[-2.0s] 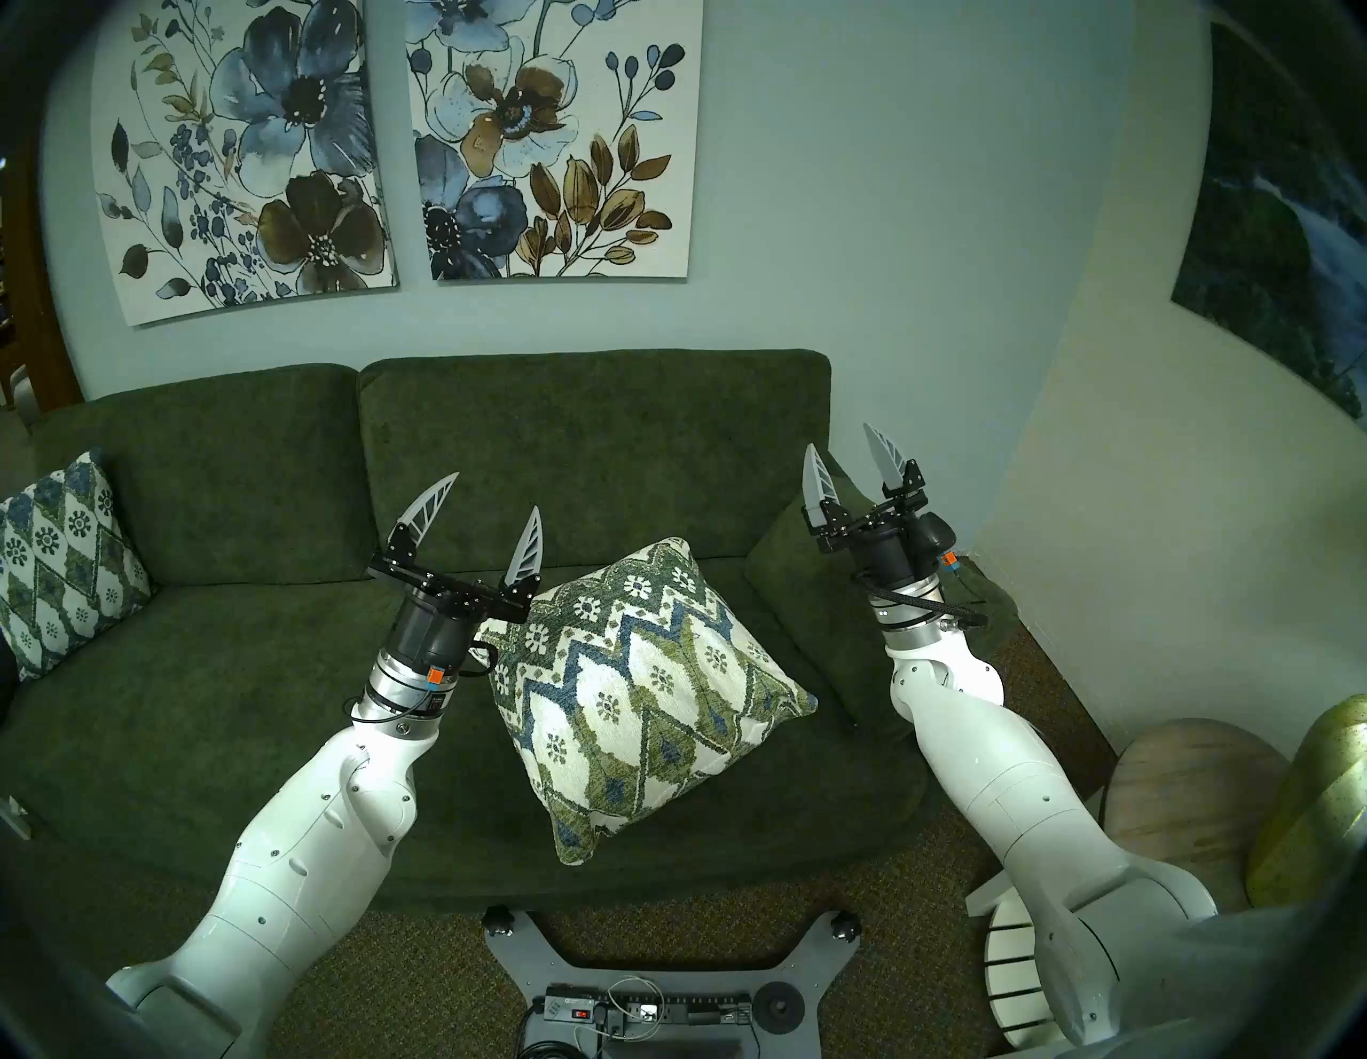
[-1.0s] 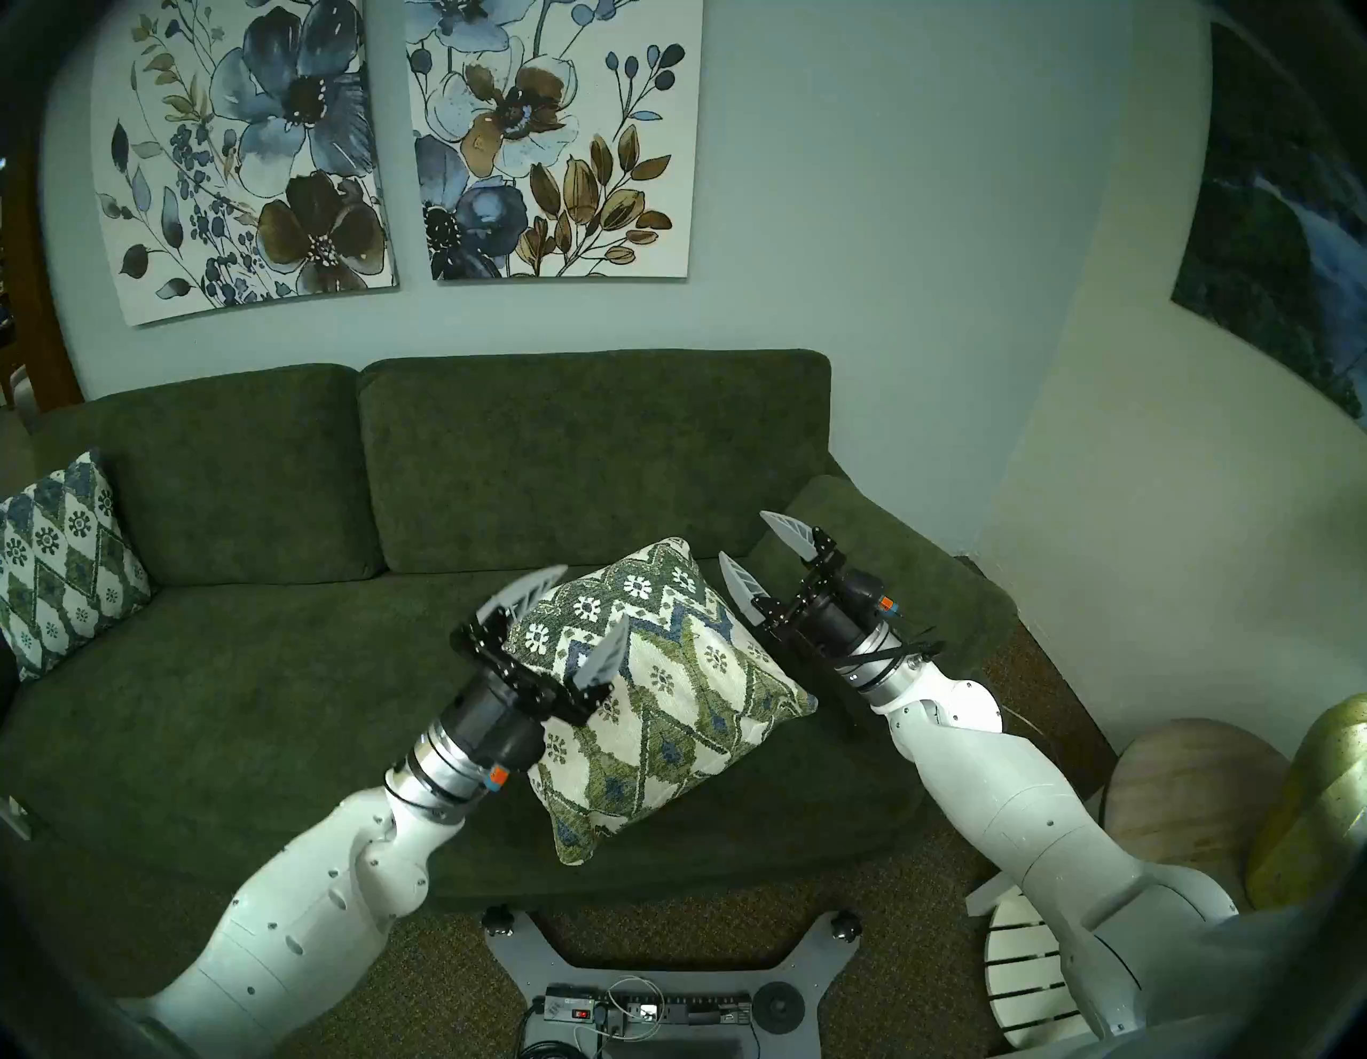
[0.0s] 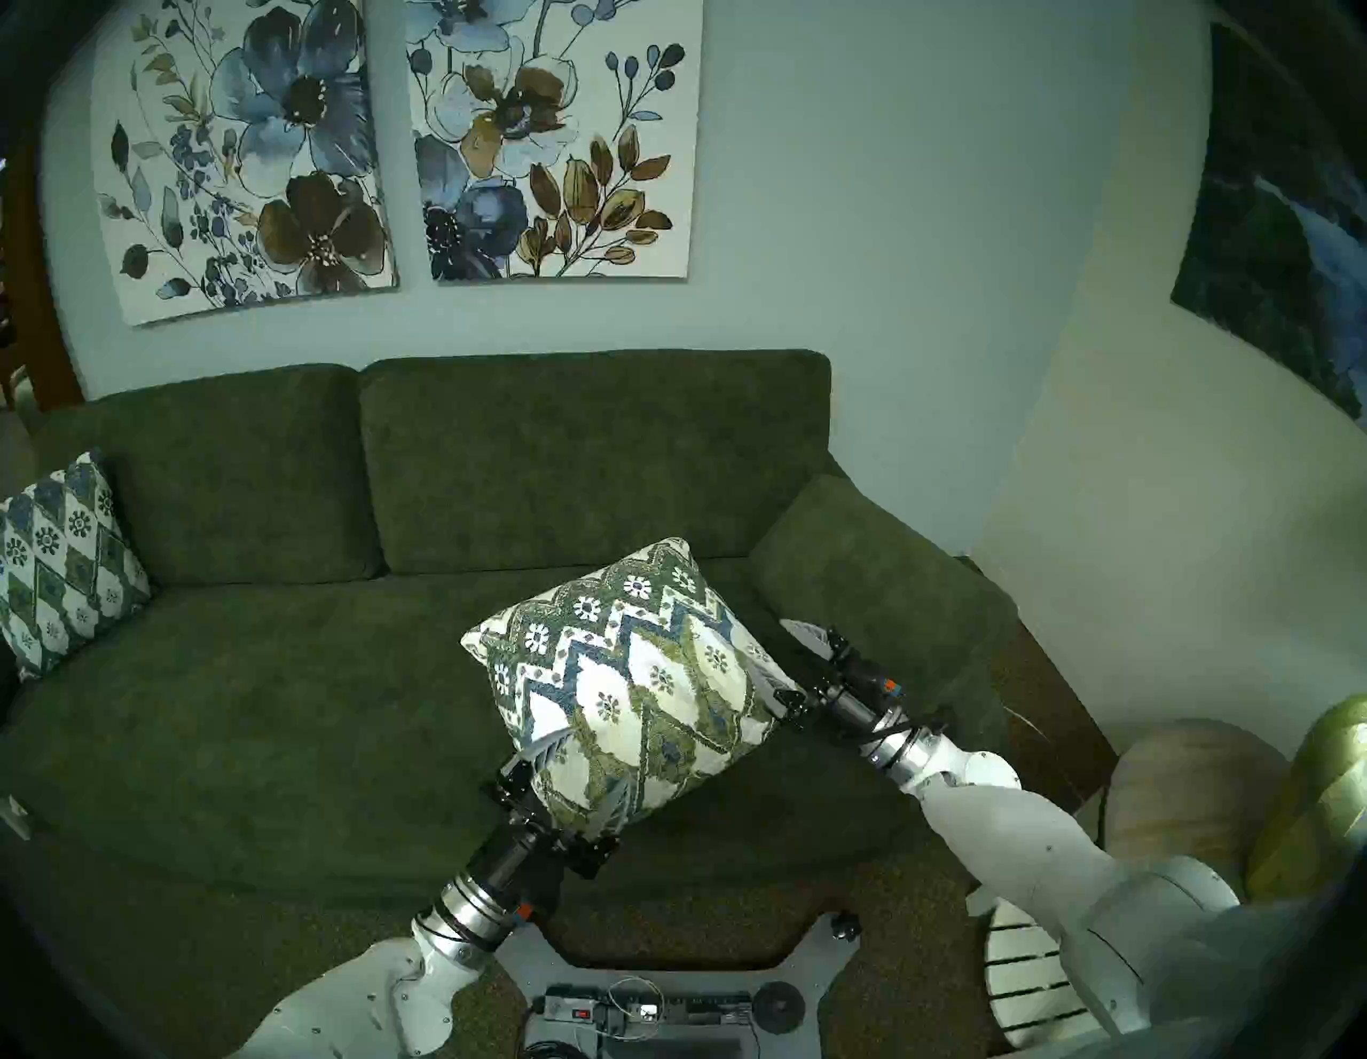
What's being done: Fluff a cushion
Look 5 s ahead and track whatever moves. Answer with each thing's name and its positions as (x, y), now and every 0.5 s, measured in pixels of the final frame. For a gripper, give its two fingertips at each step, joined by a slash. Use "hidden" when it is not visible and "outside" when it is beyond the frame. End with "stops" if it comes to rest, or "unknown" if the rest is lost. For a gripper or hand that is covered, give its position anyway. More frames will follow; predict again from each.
green and white patterned cushion: (634, 690) (634, 690) (634, 690) (632, 690) (627, 692) (622, 693) (619, 693) (617, 689) (617, 685) (614, 666) (607, 607)
robot's left gripper: (548, 757)/(602, 801) (569, 809)/(619, 854) (579, 824)/(629, 871) (553, 830)/(605, 876) (524, 852)/(577, 899) (508, 857)/(564, 902) (520, 884)/(569, 927) (512, 815)/(558, 852) (532, 811)/(571, 850) (532, 790)/(533, 791) (476, 639)/(478, 640)
robot's right gripper: (803, 644)/(772, 680) (807, 703)/(775, 737) (835, 693)/(803, 725) (803, 733)/(773, 767) (811, 700)/(780, 730) (782, 715)/(781, 716) (774, 727)/(773, 728) (771, 714)/(770, 714) (777, 716)/(776, 717) (769, 706)/(768, 707) (736, 589)/(735, 590)

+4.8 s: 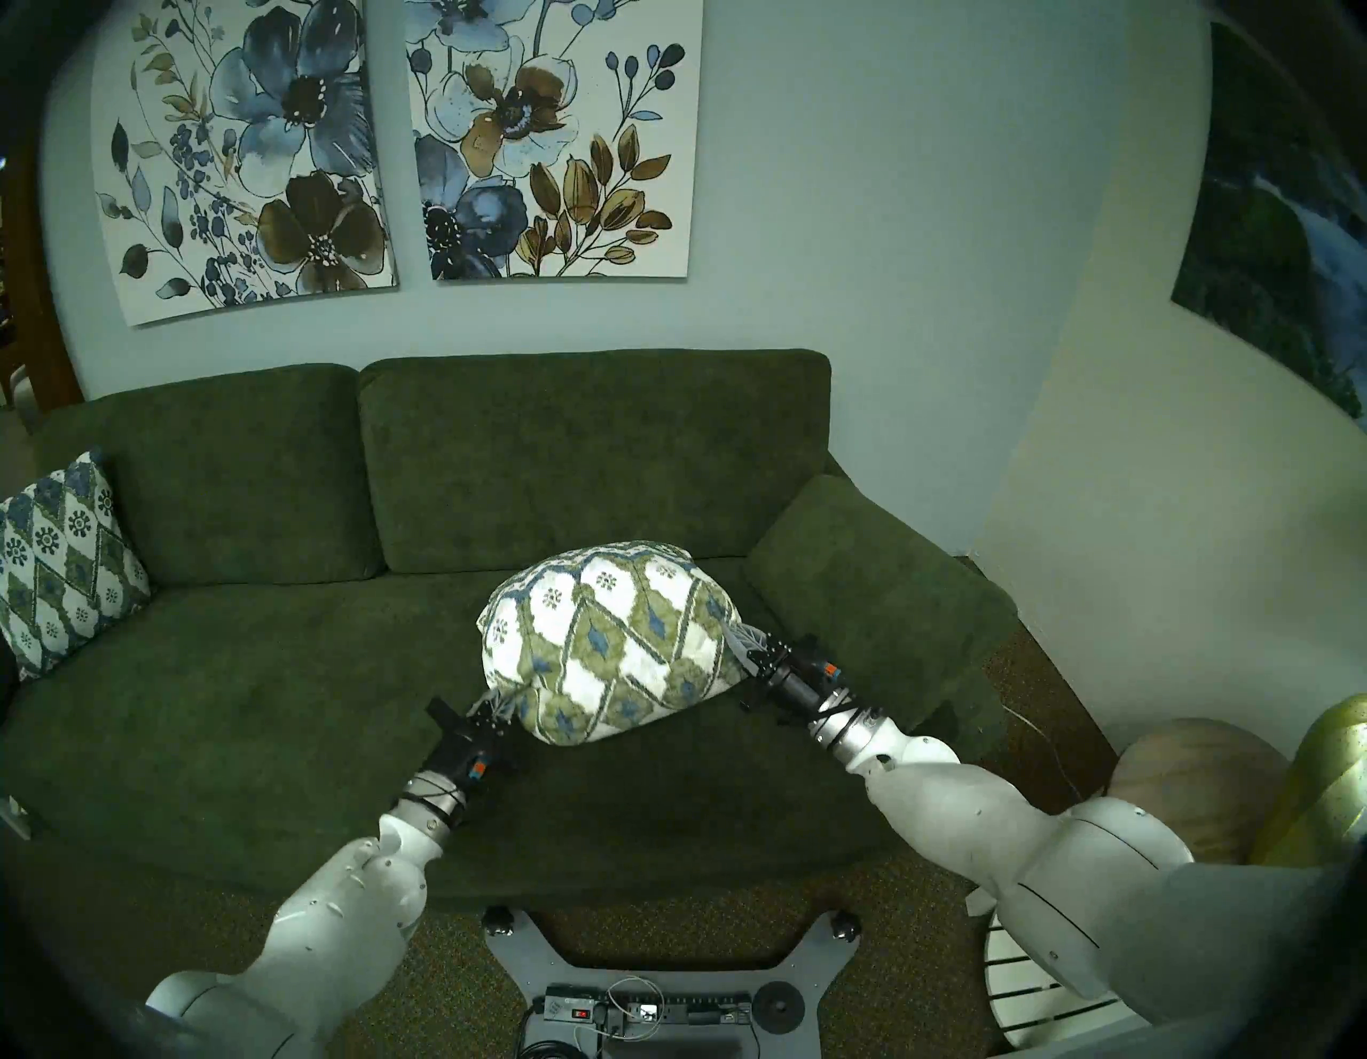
green and white patterned cushion: (609, 640) (604, 556) (603, 506) (619, 591) (634, 677) (641, 702) (633, 629) (622, 557) (624, 590) (625, 623) (628, 647)
robot's left gripper: (497, 699)/(498, 700) (450, 558)/(452, 559) (458, 457)/(461, 458) (520, 609)/(522, 610) (552, 785)/(553, 786) (557, 781)/(559, 783) (541, 635)/(543, 636) (508, 531)/(510, 532) (487, 446)/(489, 447) (514, 593)/(516, 595) (545, 747)/(546, 748)
robot's right gripper: (746, 643)/(745, 644) (737, 514)/(736, 515) (745, 417)/(743, 418) (748, 561)/(747, 561) (754, 718)/(753, 718) (739, 721)/(738, 722) (729, 579)/(728, 580) (732, 469)/(731, 469) (728, 371)/(727, 372) (718, 525)/(717, 526) (723, 684)/(722, 685)

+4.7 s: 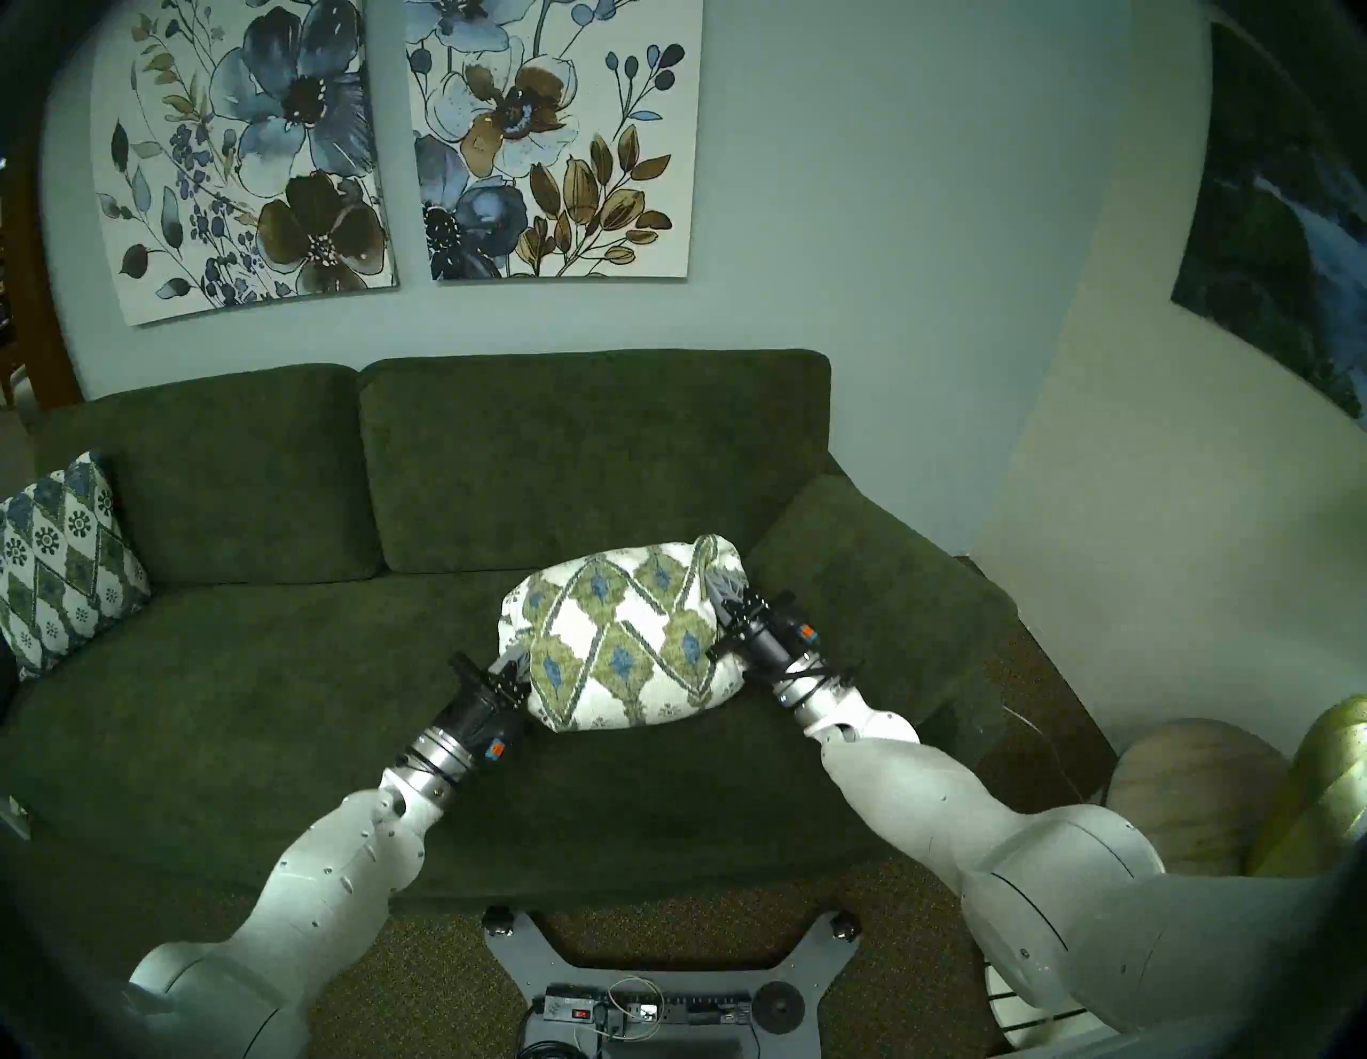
green and white patterned cushion: (626, 636) (630, 654) (634, 672) (634, 646) (617, 551) (606, 468) (614, 507) (637, 638) (647, 711) (637, 689) (621, 643)
robot's left gripper: (524, 666)/(526, 668) (558, 799)/(559, 800) (557, 799)/(558, 801) (541, 661)/(543, 663) (512, 560)/(514, 561) (492, 485)/(494, 486) (495, 506)/(497, 507) (529, 695)/(530, 696) (550, 796)/(551, 797) (548, 794)/(549, 796) (523, 694)/(524, 696)
robot's right gripper: (722, 600)/(721, 601) (725, 740)/(724, 741) (726, 748)/(725, 749) (718, 615)/(717, 616) (720, 496)/(719, 497) (732, 400)/(730, 401) (738, 421)/(737, 422) (748, 618)/(747, 619) (756, 705)/(755, 706) (740, 731)/(739, 732) (720, 644)/(719, 644)

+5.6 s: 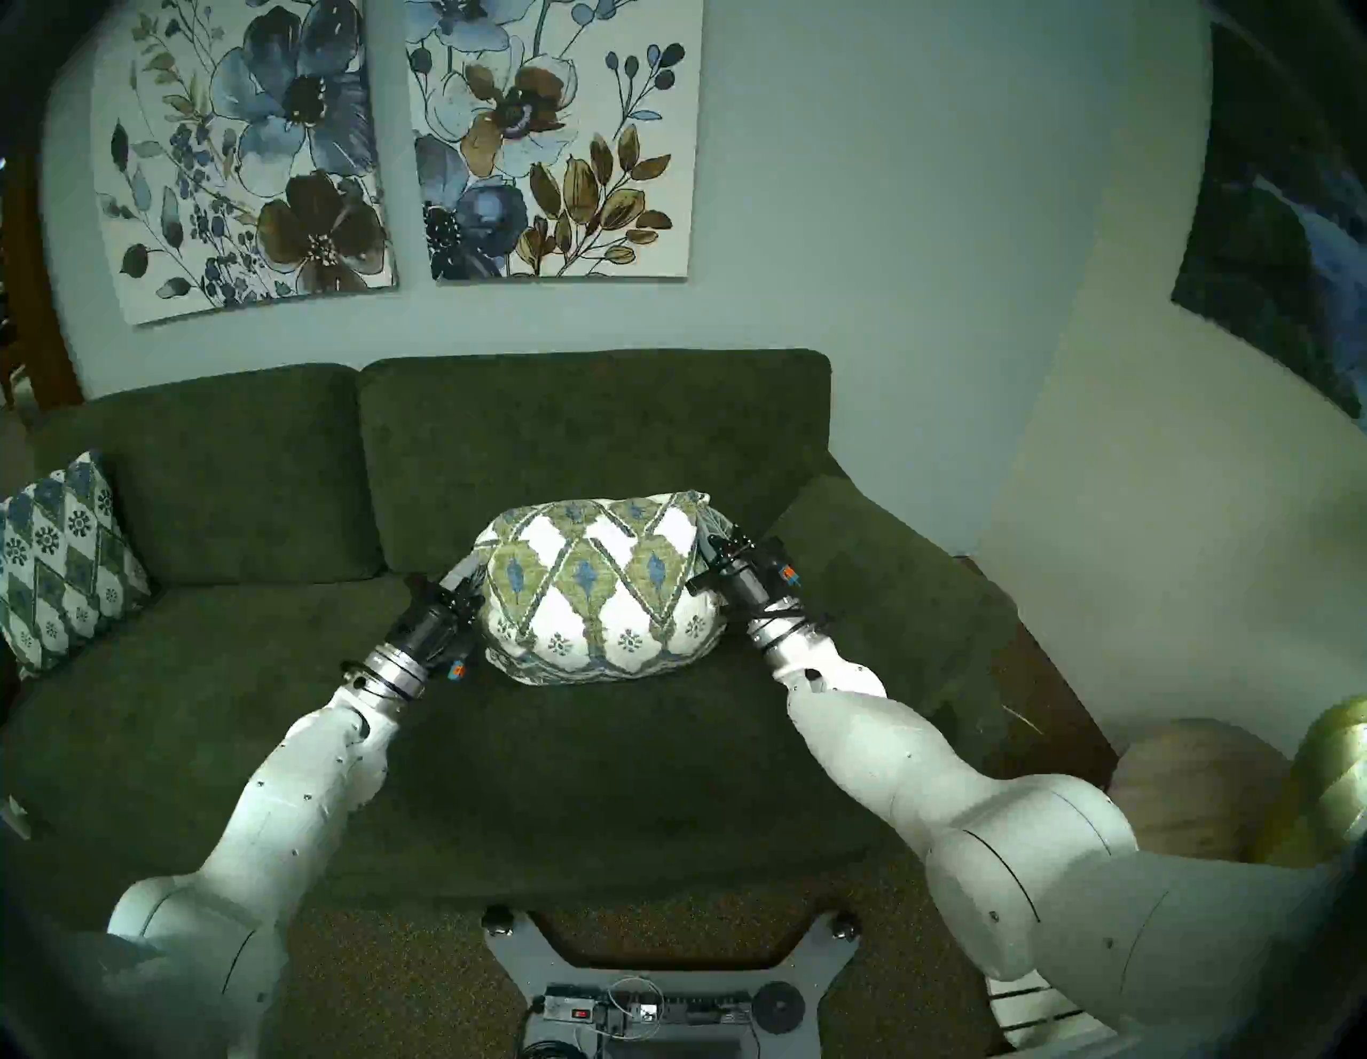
green and white patterned cushion: (602, 587) (596, 555) (602, 564) (607, 600) (612, 636) (618, 652) (627, 638) (635, 624) (646, 631) stops
robot's left gripper: (472, 571)/(473, 573) (466, 534)/(467, 536) (478, 542)/(479, 543) (501, 595)/(502, 597) (517, 659)/(518, 661) (529, 682)/(530, 683) (549, 683)/(550, 685) (582, 690)/(583, 691) (624, 712)/(625, 714) (625, 716)/(626, 718) (595, 753)/(596, 754)
robot's right gripper: (710, 528)/(709, 529) (693, 498)/(692, 498) (688, 506)/(686, 507) (685, 570)/(684, 571) (696, 632)/(695, 633) (714, 638)/(686, 668) (724, 593)/(693, 627) (785, 526)/(747, 561) (839, 408)/(792, 441) (737, 527)/(695, 561) (725, 667)/(686, 695)

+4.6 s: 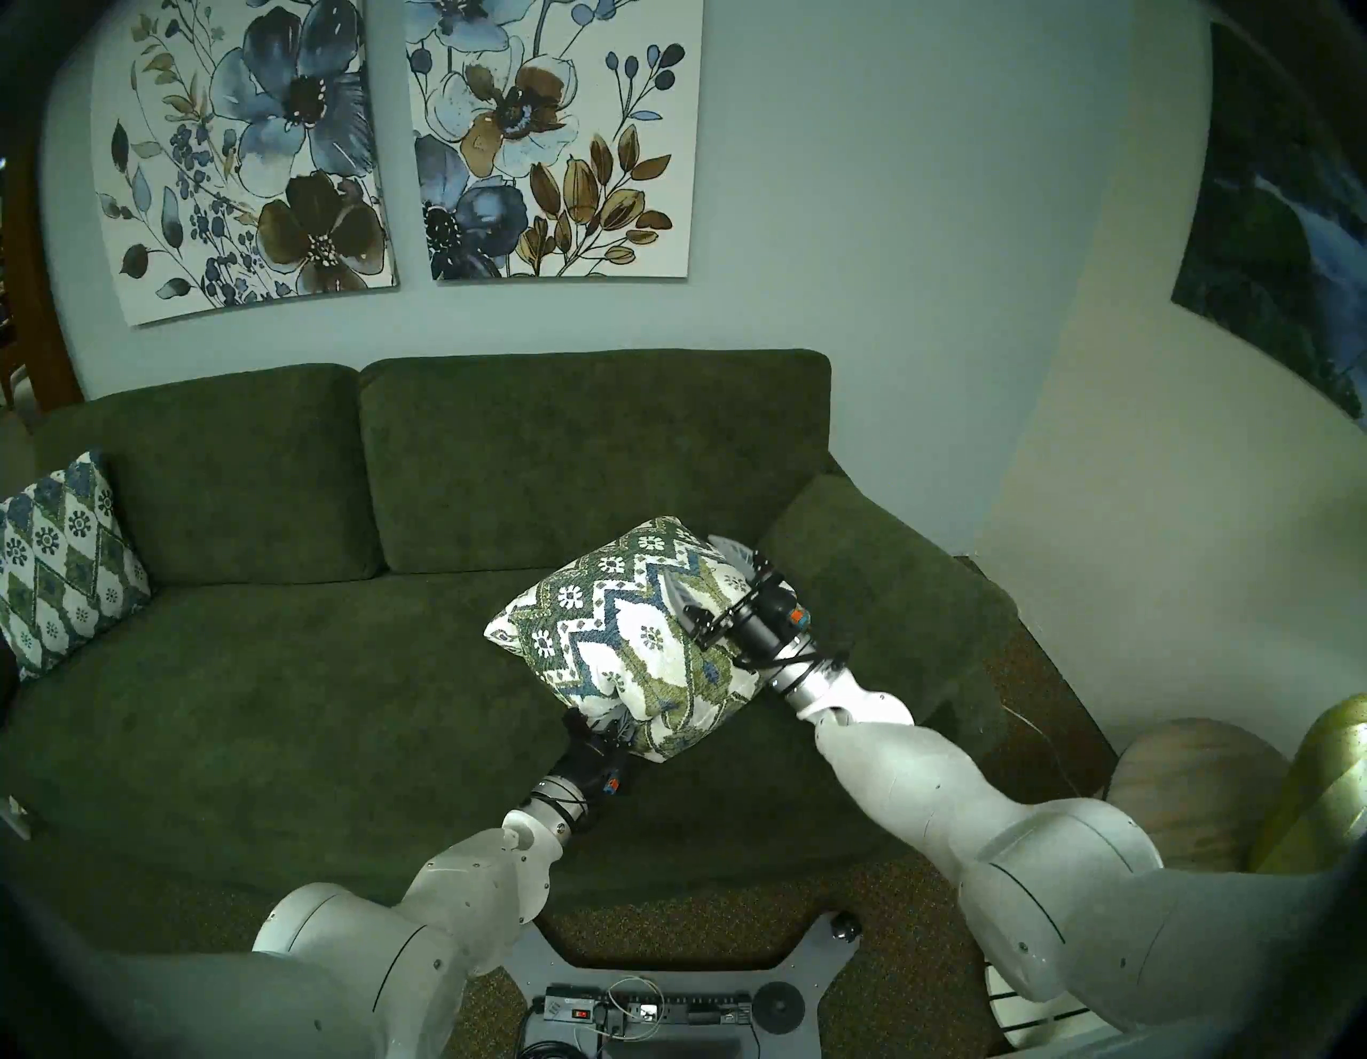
robot's left gripper: (620, 722)/(621, 723) (590, 754)/(596, 762) (572, 779)/(600, 819) (531, 813)/(560, 857) (540, 784)/(567, 828) (509, 730)/(534, 771) (457, 606)/(486, 641) (556, 622)/(576, 658) (574, 661)/(587, 698) (595, 642)/(609, 680) (601, 520)/(625, 555)
robot's right gripper: (728, 561)/(687, 594) (730, 677)/(691, 703) (735, 690)/(695, 708) (715, 688)/(675, 703) (712, 695)/(671, 708) (710, 700)/(669, 712) (707, 701)/(666, 714) (709, 702)/(668, 714) (733, 710)/(693, 726) (771, 656)/(730, 675) (788, 525)/(745, 545)

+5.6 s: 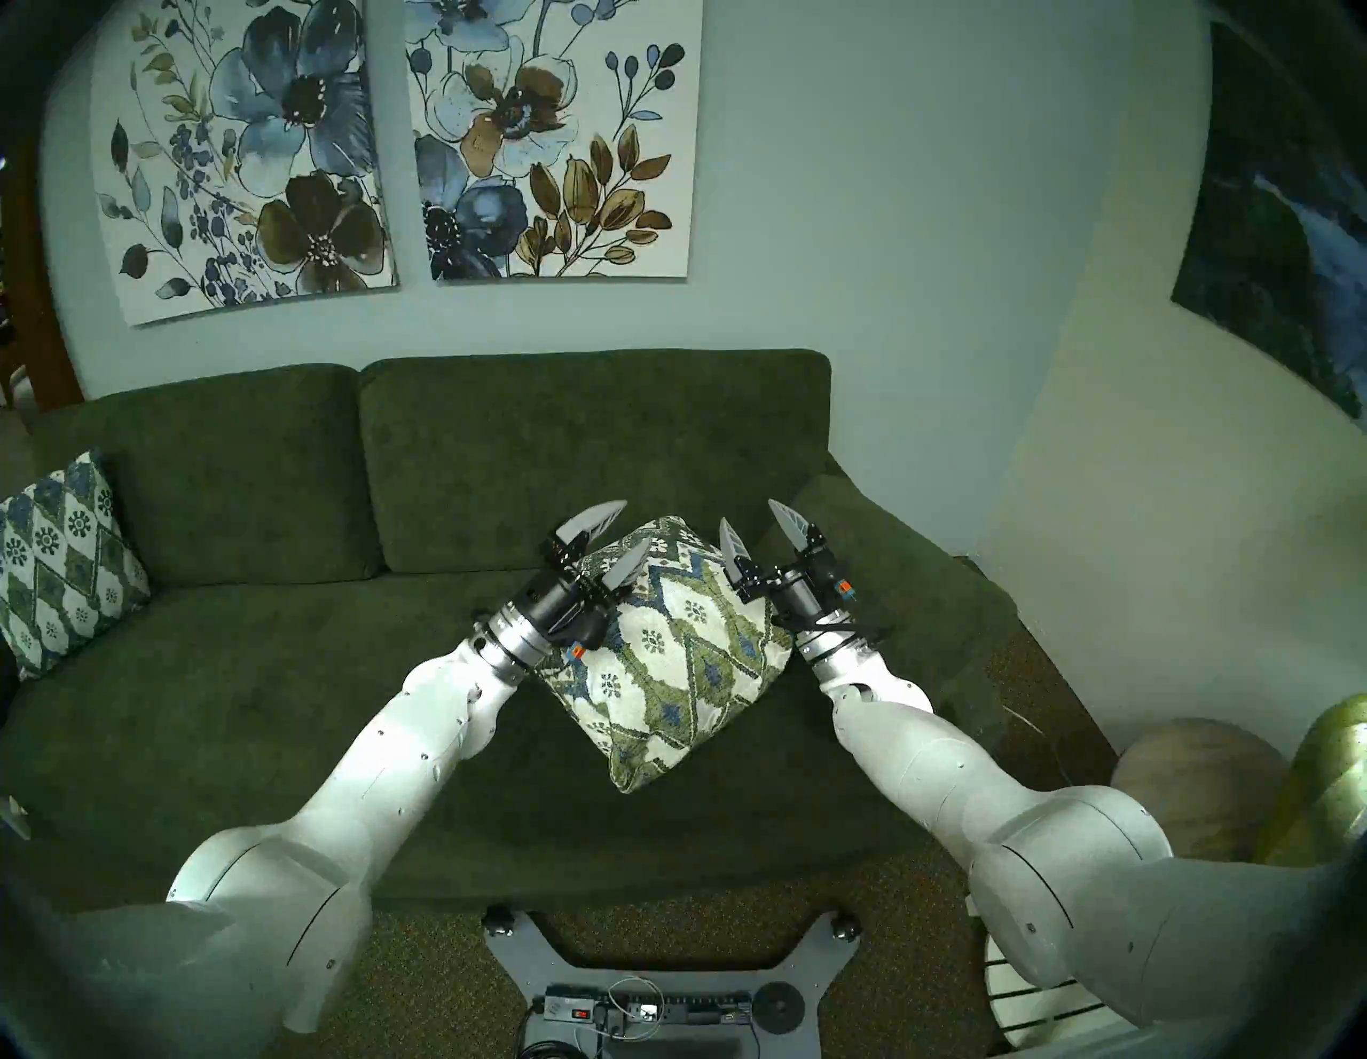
green and white patterned cushion: (647, 645) (650, 651) (652, 655) (652, 652) (654, 630) (652, 634) (654, 618) (654, 614) (649, 652) stops
robot's left gripper: (598, 523)/(626, 555) (574, 677)/(594, 714) (580, 732)/(600, 772) (581, 739)/(603, 780) (606, 668)/(632, 706) (630, 674)/(654, 713) (574, 582)/(599, 615) (557, 567)/(580, 599) (544, 543)/(568, 573) (552, 575)/(573, 608) (545, 609)/(569, 646)
robot's right gripper: (783, 525)/(740, 545) (751, 653)/(711, 673) (753, 712)/(713, 729) (753, 720)/(713, 734) (738, 638)/(699, 656) (732, 513)/(688, 534) (749, 464)/(703, 487) (710, 641)/(671, 673) (694, 689)/(655, 724) (699, 654)/(659, 686) (713, 609)/(672, 638)

